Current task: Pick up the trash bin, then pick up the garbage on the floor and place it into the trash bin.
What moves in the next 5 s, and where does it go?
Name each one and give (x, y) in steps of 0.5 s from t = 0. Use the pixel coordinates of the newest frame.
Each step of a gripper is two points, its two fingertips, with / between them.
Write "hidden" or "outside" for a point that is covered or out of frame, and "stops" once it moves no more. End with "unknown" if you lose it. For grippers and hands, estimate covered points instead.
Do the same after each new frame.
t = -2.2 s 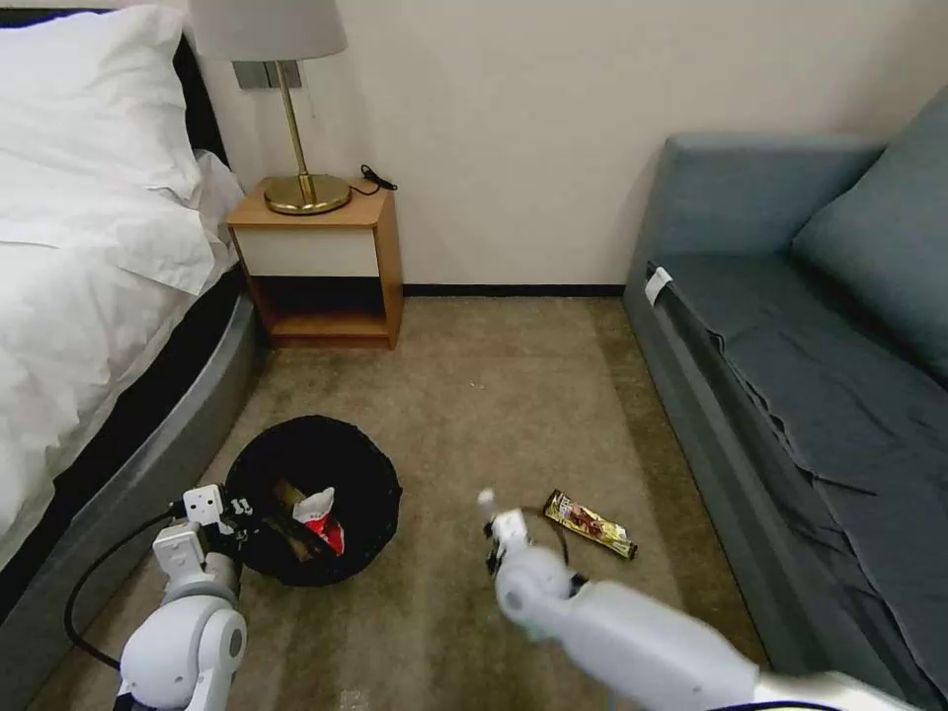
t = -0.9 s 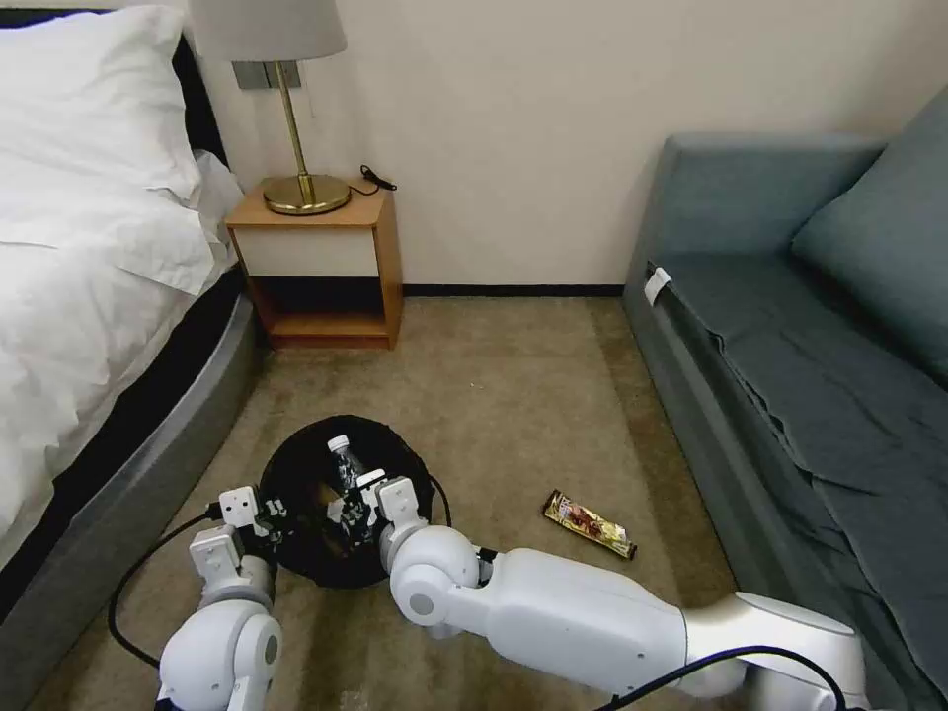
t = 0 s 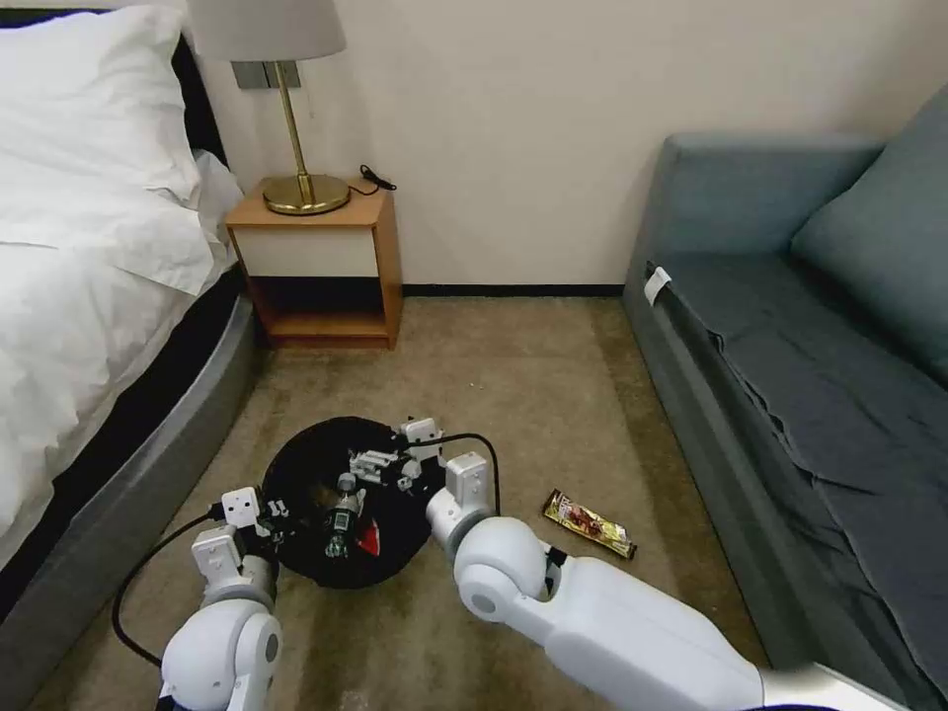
clear plastic bottle with white cap: (344, 515) (329, 504) (316, 502) (312, 501) (311, 501) (311, 501) (311, 502) stops
yellow and brown snack wrapper: (590, 524) (590, 524) (590, 524) (593, 536) (598, 558) (601, 571) (606, 590) stops
robot's right gripper: (413, 419)/(351, 437) (600, 324)/(530, 341) (699, 387)/(613, 385) (691, 393)/(606, 392) (684, 390)/(601, 390) (672, 390)/(591, 393) (674, 382)/(594, 389) (621, 444)/(568, 470) (600, 535)/(572, 578) (588, 548)/(565, 593) (583, 554)/(560, 597)

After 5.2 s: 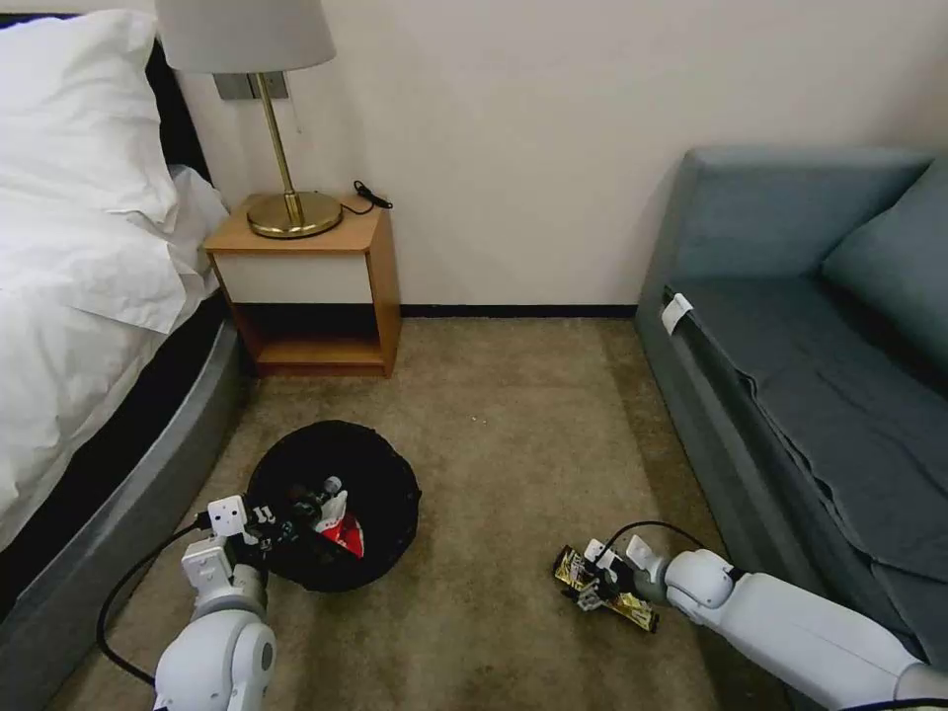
trash bin with black liner: (333, 507) (330, 507) (330, 507) (332, 507) (333, 507) (335, 504) (350, 504) (364, 496) (358, 495) (358, 495) (357, 507)
clear plastic bottle with white cap: (308, 508) (305, 510) (305, 510) (307, 509) (308, 508) (311, 505) (326, 504) hidden hidden hidden (339, 518)
yellow and brown snack wrapper: (606, 590) (606, 590) (604, 590) (608, 582) (610, 576) (576, 529) (403, 416) (315, 464) (347, 480) (353, 502) (355, 515)
robot's left gripper: (257, 498)/(259, 497) (254, 498)/(255, 497) (254, 498)/(256, 497) (254, 497)/(256, 496) (256, 497)/(259, 496) (259, 494)/(261, 493) (275, 492)/(277, 492) (288, 485)/(290, 484) (284, 484)/(285, 483) (283, 485)/(285, 484) (282, 512)/(284, 511)
robot's right gripper: (587, 552)/(564, 595) (602, 544)/(579, 584) (598, 549)/(578, 583) (593, 557)/(582, 576) (592, 565)/(592, 565) (549, 510)/(549, 510) (388, 390)/(388, 390) (288, 435)/(287, 435) (337, 442)/(333, 446) (361, 432)/(329, 458) (415, 377)/(360, 415)

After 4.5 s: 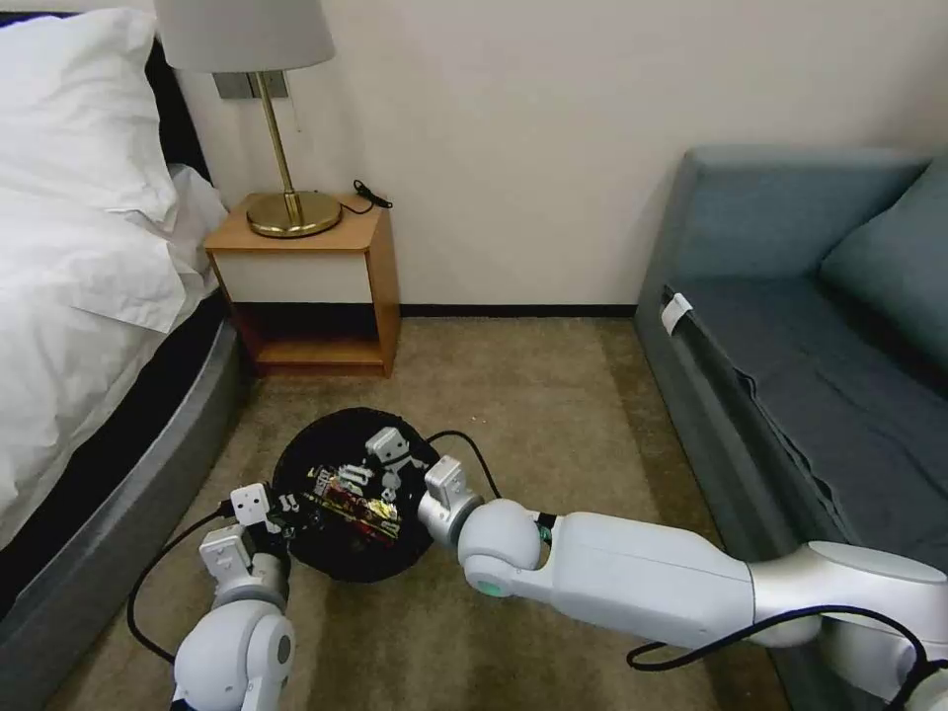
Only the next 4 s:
trash bin with black liner: (358, 495) (357, 507) (357, 530) stops
yellow and brown snack wrapper: (353, 502) (355, 515) (366, 530) (360, 518) stops
robot's left gripper: (283, 485)/(285, 484) (282, 512)/(284, 511) (288, 538)/(289, 537) (263, 511)/(281, 501) (247, 472)/(301, 457) (256, 447)/(324, 441) (274, 436)/(343, 436) (284, 446)/(353, 448) (288, 453)/(357, 455)
robot's right gripper: (361, 432)/(329, 458) (415, 377)/(360, 415) (430, 381)/(375, 418) (443, 388)/(388, 423) (473, 368)/(416, 394) (648, 311)/(574, 319) (744, 371)/(654, 363) (723, 415)/(635, 405) (705, 429)/(619, 421)

